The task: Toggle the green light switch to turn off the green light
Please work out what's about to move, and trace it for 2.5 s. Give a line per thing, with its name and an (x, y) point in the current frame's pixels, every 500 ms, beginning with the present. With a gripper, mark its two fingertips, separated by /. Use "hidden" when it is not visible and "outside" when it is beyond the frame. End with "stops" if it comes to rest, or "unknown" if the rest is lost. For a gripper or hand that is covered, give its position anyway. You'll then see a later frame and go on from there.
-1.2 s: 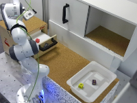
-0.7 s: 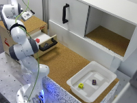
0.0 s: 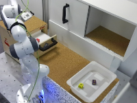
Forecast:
gripper: (17, 26)/(16, 26) (17, 27)/(17, 27) (18, 29)/(18, 29) (18, 27)/(18, 27) (20, 20)/(20, 20) (30, 19)/(23, 22)

